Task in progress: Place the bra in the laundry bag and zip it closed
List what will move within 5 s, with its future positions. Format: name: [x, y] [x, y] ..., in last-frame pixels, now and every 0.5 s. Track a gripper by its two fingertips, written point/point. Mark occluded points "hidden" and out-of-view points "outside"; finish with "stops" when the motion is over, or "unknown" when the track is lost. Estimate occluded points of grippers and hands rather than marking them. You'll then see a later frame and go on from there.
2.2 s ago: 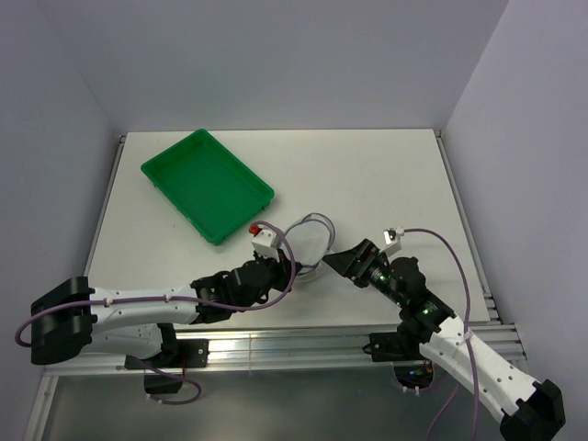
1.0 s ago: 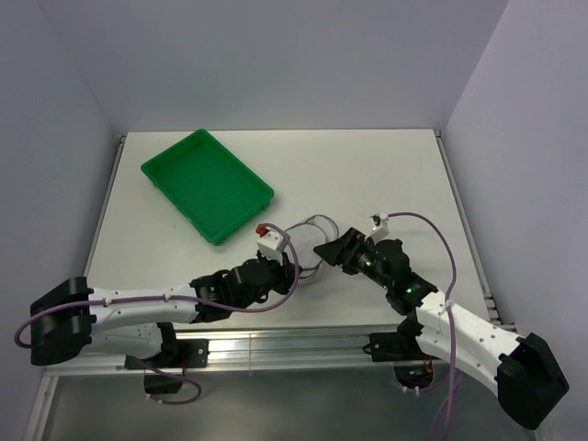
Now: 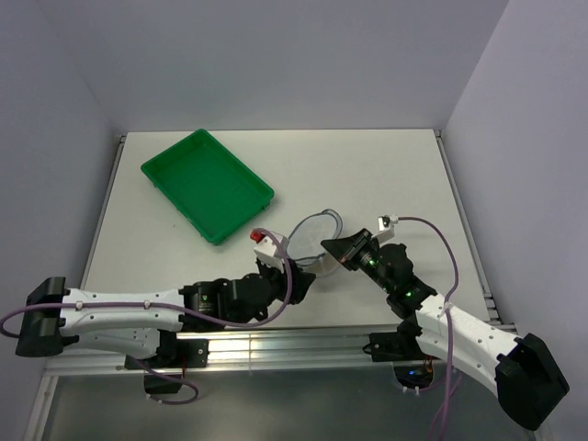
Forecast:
white mesh laundry bag: [315, 243] [319, 242] [324, 242] [325, 242] [323, 243] [322, 243] [323, 243] [323, 243] [323, 243] [317, 247] [307, 252]
robot's left gripper: [302, 269]/[314, 273] [316, 267]/[326, 269] [322, 261]/[329, 261] [324, 260]/[326, 260] [315, 266]/[315, 267] [314, 272]/[314, 272] [330, 280]/[340, 281] [325, 267]/[336, 266] [329, 263]/[330, 263] [315, 271]/[315, 271] [281, 273]/[281, 273]

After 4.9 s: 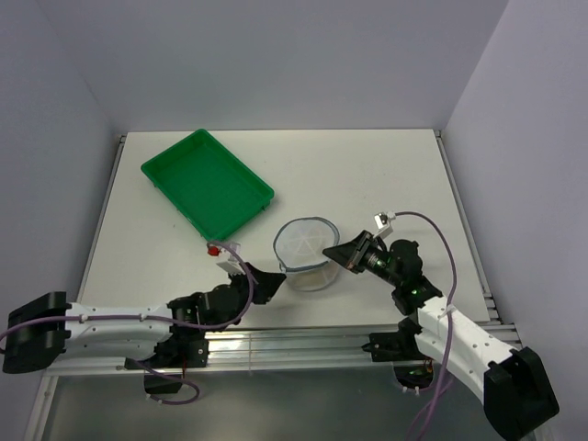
white mesh laundry bag: [307, 253] [308, 250] [313, 249] [311, 251] [304, 252] [305, 246] [313, 238] [315, 241] [316, 242] [306, 250] [301, 259]
robot's left gripper: [283, 274]/[283, 274] [289, 277]/[289, 277] [306, 276]/[306, 276] [311, 278]/[311, 278] [289, 276]/[289, 276] [262, 273]/[262, 273] [274, 271]/[274, 271] [268, 231]/[289, 228] [291, 215]/[297, 214] [283, 241]/[283, 241] [280, 269]/[280, 269]
robot's right gripper: [325, 250]/[326, 250] [323, 235]/[339, 239] [340, 252]/[355, 260] [321, 267]/[327, 270] [322, 259]/[322, 259] [328, 246]/[330, 246] [328, 242]/[345, 245] [328, 246]/[345, 253] [333, 248]/[352, 253] [324, 263]/[341, 268] [315, 224]/[335, 227]

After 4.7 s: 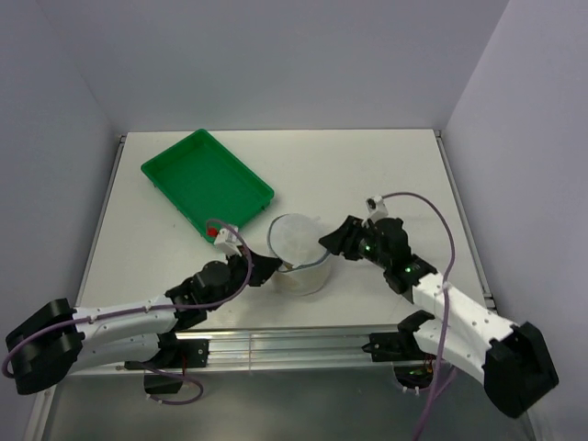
white mesh laundry bag: [300, 254] [301, 262] [298, 263] [298, 264] [296, 265] [305, 251] [311, 249] [312, 257] stops
robot's left gripper: [280, 260]/[280, 260] [279, 268]/[279, 268] [285, 275]/[285, 275] [287, 277]/[287, 277] [289, 276]/[289, 276] [278, 266]/[289, 266] [294, 277]/[301, 277] [303, 270]/[313, 270] [300, 267]/[309, 265] [299, 263]/[306, 262] [304, 262]/[310, 262]
robot's right gripper: [320, 240]/[331, 242] [328, 236]/[341, 239] [313, 266]/[326, 271] [310, 265]/[322, 269] [312, 263]/[317, 265] [315, 245]/[315, 245] [315, 248]/[315, 248] [323, 244]/[323, 244] stops

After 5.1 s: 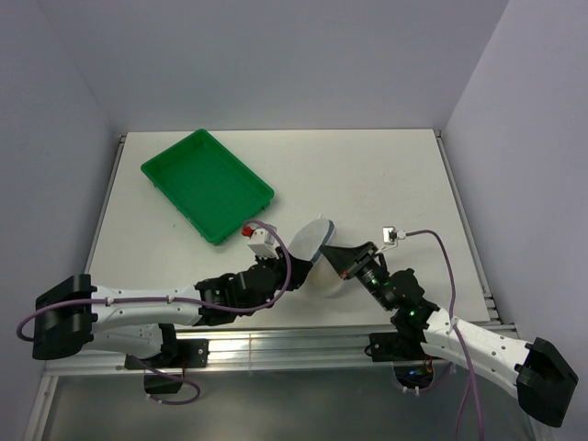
white mesh laundry bag: [316, 256] [318, 256] [317, 257] [313, 260] [314, 259] [316, 256] [314, 255] [313, 257] [312, 257] [309, 261] [291, 261]
robot's left gripper: [305, 262]/[311, 263] [302, 261]/[313, 262] [309, 262]/[311, 262] [303, 264]/[315, 265] [303, 268]/[312, 268] [308, 266]/[316, 266] [303, 265]/[314, 264] [306, 261]/[313, 260] [312, 261]/[312, 261] [288, 273]/[288, 273] [264, 272]/[264, 272]

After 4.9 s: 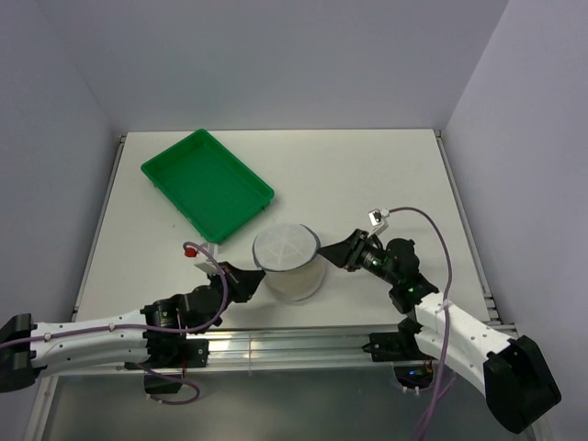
white mesh laundry bag: [290, 262] [291, 259] [293, 261] [293, 262] [295, 258] [290, 260] [295, 262] [297, 262] [296, 257] [300, 251] [302, 246]
robot's left gripper: [263, 271]/[263, 271] [293, 279]/[293, 279] [305, 282]/[305, 282] [307, 284]/[307, 284] [272, 283]/[272, 283] [299, 286]/[299, 286] [315, 285]/[315, 285] [302, 286]/[302, 286] [281, 287]/[281, 287] [254, 260]/[274, 261] [230, 265]/[253, 263]
robot's right gripper: [319, 248]/[324, 249] [316, 264]/[328, 265] [310, 271]/[316, 272] [310, 270]/[310, 270] [322, 255]/[322, 255] [321, 255]/[332, 255] [316, 269]/[322, 270] [320, 262]/[320, 262] [317, 262]/[317, 262] [318, 248]/[318, 248] [315, 240]/[315, 240]

